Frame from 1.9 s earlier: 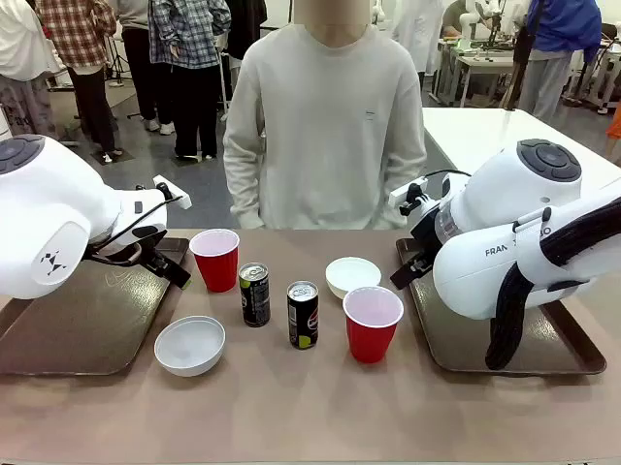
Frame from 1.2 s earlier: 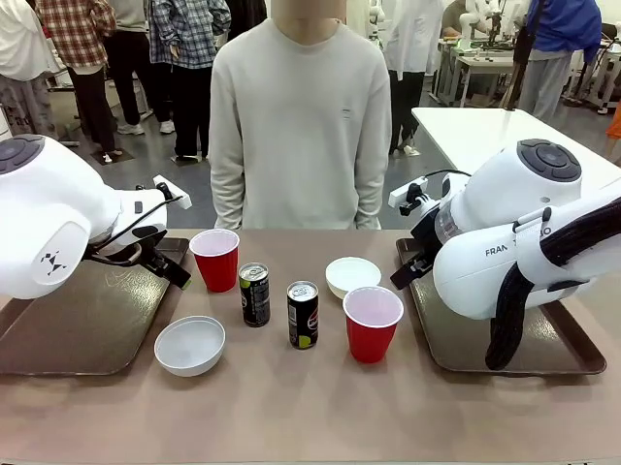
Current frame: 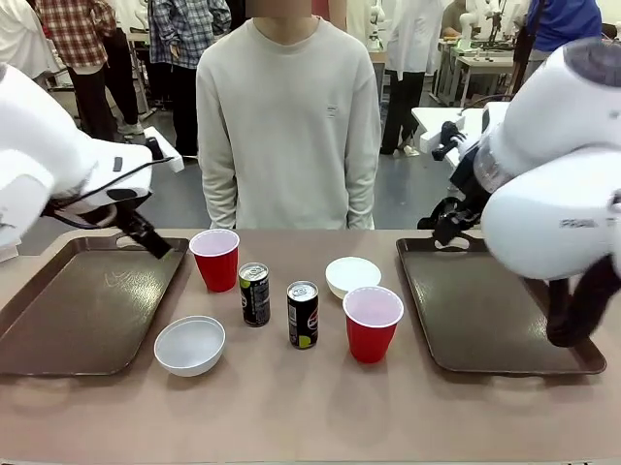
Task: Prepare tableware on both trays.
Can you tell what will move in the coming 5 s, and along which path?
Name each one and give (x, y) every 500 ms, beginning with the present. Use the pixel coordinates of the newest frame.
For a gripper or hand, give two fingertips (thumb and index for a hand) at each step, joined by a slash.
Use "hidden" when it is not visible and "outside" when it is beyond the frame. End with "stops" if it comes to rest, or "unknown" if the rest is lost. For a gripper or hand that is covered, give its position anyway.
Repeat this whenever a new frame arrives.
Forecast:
red plastic cup: (373, 324) (373, 324) (373, 324) (373, 324) (373, 324) (373, 324) (373, 324) (373, 324) (373, 324) (367, 314) (315, 127)
hand on the right: outside outside outside outside outside outside outside (339, 190)/(343, 201) (368, 262)/(396, 284) (349, 297)/(396, 319) (310, 121)/(285, 145)
robot's left gripper: (169, 255)/(137, 225) (134, 299)/(99, 275) (136, 303)/(101, 277) (126, 315)/(95, 299) (106, 304)/(88, 301) (20, 210)/(26, 240) outside outside outside outside (19, 247)/outside
robot's right gripper: (472, 210)/(435, 238) (476, 210)/(439, 238) (481, 212)/(443, 240) (462, 247)/(423, 262) (476, 267)/(443, 253) (577, 301)/(564, 267) (581, 299)/(575, 267) (578, 294)/(571, 262) stops

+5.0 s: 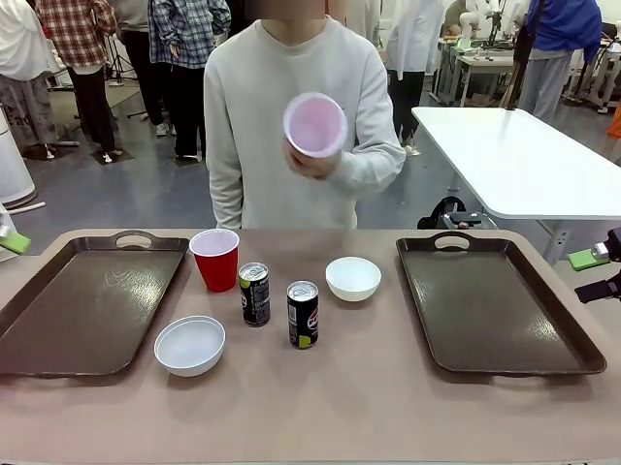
red plastic cup: (315, 127) (301, 118) (416, 208) (507, 254) (505, 257) stops
white bowl: (190, 346) (190, 346) (190, 346) (190, 346) (191, 347) (192, 353) (191, 355) (177, 333) (150, 281) (131, 269) (112, 259)
hand on the right: (310, 121)/(285, 145) (318, 121)/(286, 136) (396, 199)/(438, 216) (483, 253)/(528, 261) outside outside outside outside outside outside outside
robot's left gripper: (19, 247)/outside (117, 309)/(77, 289) (175, 350)/(137, 324) (188, 349)/(154, 327) (184, 356)/(162, 343) (182, 352)/(168, 344) (177, 346)/(175, 346) (157, 320)/(155, 320) (132, 279)/(130, 279) (122, 268)/(120, 267) (86, 256)/(84, 255)

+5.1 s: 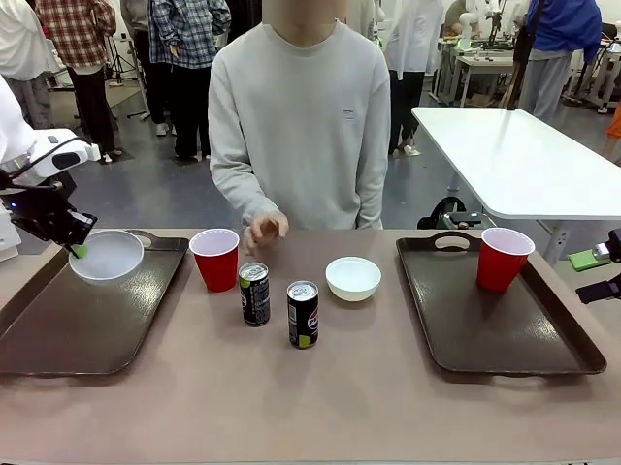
white bowl: (107, 257) (84, 264) (73, 305) (71, 313) (69, 320) stops
black soda can: (254, 294) (254, 294) (278, 186) (215, 199) (152, 212) (114, 233) (93, 259) stops
hand on the left: (282, 235)/(258, 239) (273, 293)/(238, 294) (278, 174)/(264, 202) (221, 186)/(198, 205) (164, 199)/(131, 207) (127, 215)/(94, 217) (104, 233)/(75, 232) outside outside outside outside
robot's left gripper: (81, 254)/(79, 254) (57, 263)/(55, 263) (44, 304)/(42, 304) (45, 307)/(43, 307) (63, 316)/(21, 316) (31, 308)/outside outside (0, 260)/outside outside outside outside
robot's right gripper: (579, 296)/(571, 264) (579, 296)/(571, 264) (579, 296)/(571, 264) (579, 296)/(571, 264) (579, 296)/(571, 264) (579, 296)/(571, 264) (579, 296)/(571, 264) (579, 296)/(571, 264) (579, 296)/(571, 264) (579, 296)/(571, 264) (558, 263)/(526, 241)

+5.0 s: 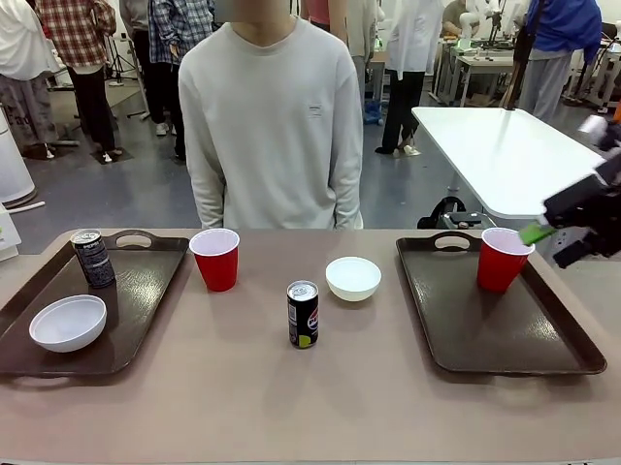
black soda can: (303, 315) (303, 315) (303, 315) (303, 315) (296, 258) (284, 171) hidden hidden hidden (449, 268) (449, 268)
hand on the right: outside outside (329, 202)/(336, 217) (294, 285)/(316, 318) (293, 239)/(290, 267) (288, 157)/(268, 180) outside outside outside (401, 226)/(408, 232) outside
robot's right gripper: (558, 263)/(526, 241) (489, 275)/(438, 267) (471, 271)/(419, 268) (458, 288)/(407, 289) (504, 299)/(451, 311) (484, 307)/(433, 315) (420, 280)/(373, 275) (442, 312)/(387, 318) (453, 319)/(395, 324) (417, 276)/(370, 269) (388, 267)/(355, 262)

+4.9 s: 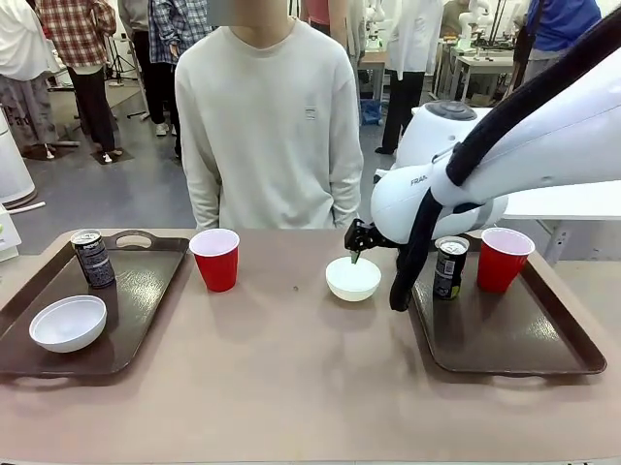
white bowl: (353, 279) (353, 279) (358, 277) (356, 277) (395, 291) (433, 305) (453, 310) (462, 307) (467, 308) (467, 312) (468, 317)
red plastic cup: (215, 260) (215, 260) (215, 260) (215, 260) (215, 260) (215, 261) (231, 223) (260, 159) (254, 143) (196, 198) (139, 254)
hand on the left: outside outside outside outside outside (239, 254)/(193, 270) (250, 217)/(222, 235) (270, 155)/(271, 177) (263, 140)/(273, 159) (216, 196)/(202, 202) (170, 252)/(131, 246)
robot's right gripper: (395, 266)/(354, 260) (379, 269)/(368, 268) (385, 277)/(377, 276) (380, 276)/(380, 276) (377, 280)/(376, 280) (443, 294)/(442, 294) (523, 274)/(522, 274) (512, 275)/(511, 275) (498, 305)/(488, 306) (505, 293)/(486, 296) (523, 290)/(476, 291)

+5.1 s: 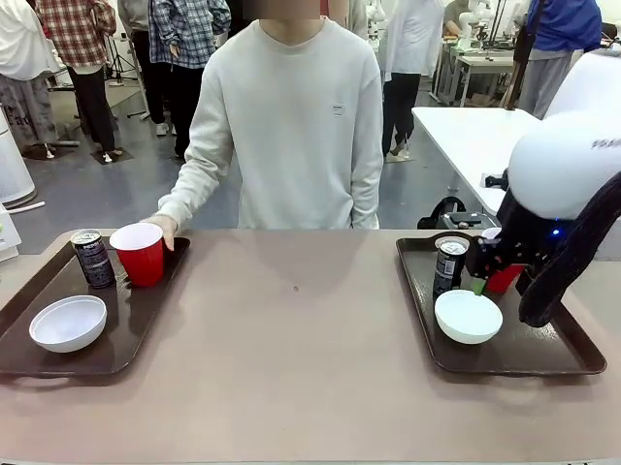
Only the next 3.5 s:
robot's right gripper: (525, 289)/(472, 288) (543, 276)/(479, 271) (542, 282)/(478, 276) (524, 288)/(463, 275) (538, 215)/(513, 138) (565, 249)/(553, 183) (552, 285)/(531, 234) (552, 286)/(531, 234)

